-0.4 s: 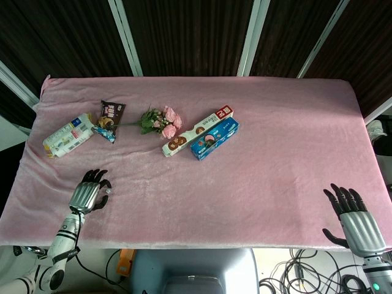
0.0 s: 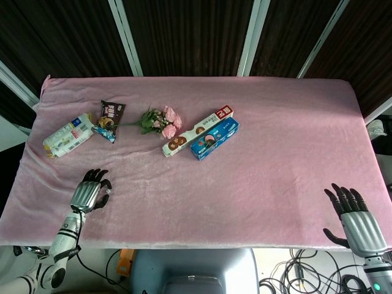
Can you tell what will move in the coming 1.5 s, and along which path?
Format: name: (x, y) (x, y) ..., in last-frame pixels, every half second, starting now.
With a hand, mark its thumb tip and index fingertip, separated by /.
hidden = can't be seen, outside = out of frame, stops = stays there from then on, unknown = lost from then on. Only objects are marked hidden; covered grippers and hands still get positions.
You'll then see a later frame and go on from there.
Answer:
small white die: (108, 191) (110, 192) (114, 186) (123, 212)
left robot hand: (107, 195)/(110, 188) (110, 194)/(111, 189) (114, 189)/(115, 183) (109, 193)/(112, 168)

